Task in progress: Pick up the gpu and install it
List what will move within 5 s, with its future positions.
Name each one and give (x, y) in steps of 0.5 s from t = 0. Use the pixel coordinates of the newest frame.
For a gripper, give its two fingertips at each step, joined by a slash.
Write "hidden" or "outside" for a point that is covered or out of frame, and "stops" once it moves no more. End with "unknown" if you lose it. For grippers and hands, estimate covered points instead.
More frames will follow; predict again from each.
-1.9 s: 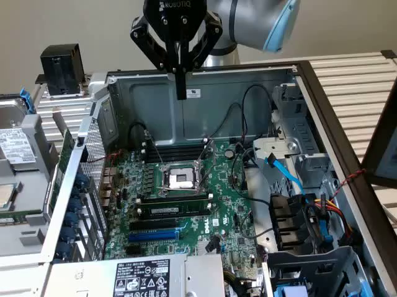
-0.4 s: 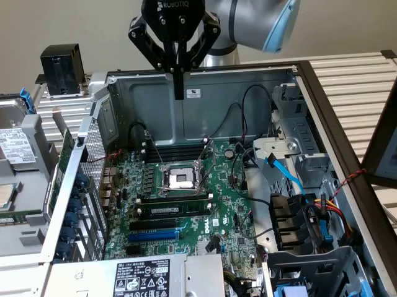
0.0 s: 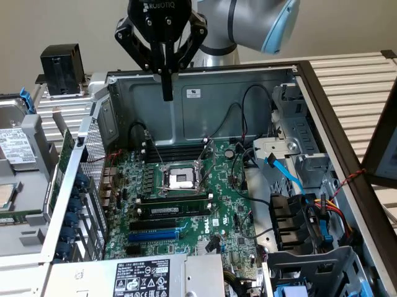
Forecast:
black Robotiq gripper: (166, 100)/(171, 100) (151, 102)/(156, 102) (137, 103)/(142, 103) (122, 104)/(127, 104) (107, 105)/(112, 105) (92, 106)/(98, 105) (77, 107)/(83, 107) (62, 109)/(68, 108) (49, 113)/(55, 112) (37, 117)/(42, 116) (29, 119)/(35, 117)

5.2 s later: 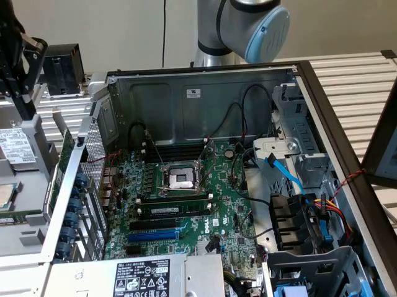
black Robotiq gripper: (26, 120)/(32, 118) (21, 120)/(27, 118) (18, 119)/(24, 118) (18, 119)/(24, 118) (18, 119)/(23, 118) (17, 119)/(22, 118) (14, 123)/(21, 121) (12, 127)/(20, 125) (12, 132)/(22, 130) (13, 137)/(25, 134) (14, 142)/(28, 139)

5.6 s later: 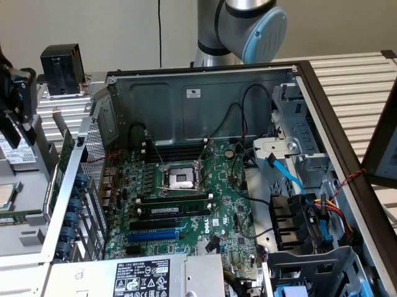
black Robotiq gripper: (16, 147)/(32, 144) (17, 150)/(35, 147) (19, 153)/(38, 149) (21, 156)/(41, 152) (23, 158)/(44, 154) (25, 161)/(46, 157) (28, 163)/(49, 159) (31, 165)/(51, 161) (34, 167)/(53, 164) (36, 170)/(55, 166) (36, 172)/(55, 167)

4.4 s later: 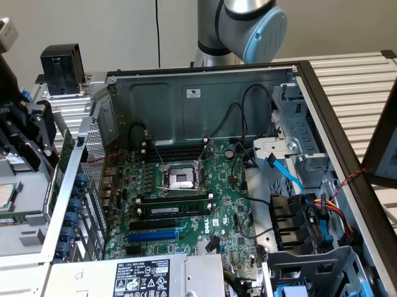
black Robotiq gripper: (36, 170)/(55, 166) (36, 171)/(55, 167) (37, 174)/(55, 170) (38, 176)/(56, 173) (41, 180)/(58, 176) (43, 181)/(60, 177) (44, 181)/(61, 177) (44, 181)/(61, 177) (45, 183)/(62, 179) stops

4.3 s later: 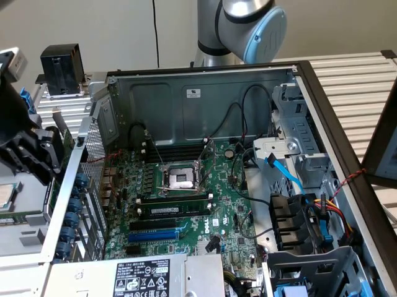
black Robotiq gripper: (46, 185)/(62, 181) (47, 185)/(62, 181) (47, 186)/(62, 182) (48, 186)/(62, 182) (49, 186)/(61, 183) (51, 185)/(58, 183) (51, 185)/(58, 183) (51, 183)/(58, 181) (49, 179)/(58, 178) (47, 177)/(57, 176) (46, 175)/(56, 173)

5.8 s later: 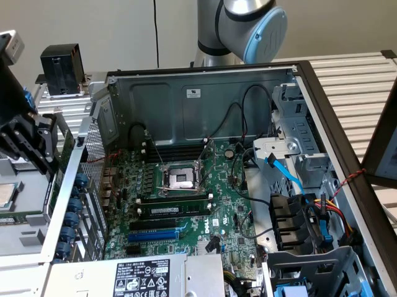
black Robotiq gripper: (44, 174)/(54, 172) (42, 173)/(55, 170) (40, 173)/(55, 170) (41, 174)/(56, 171) (42, 176)/(57, 174) (42, 179)/(59, 176) (43, 182)/(61, 178) (45, 184)/(62, 180) (47, 186)/(63, 183) stops

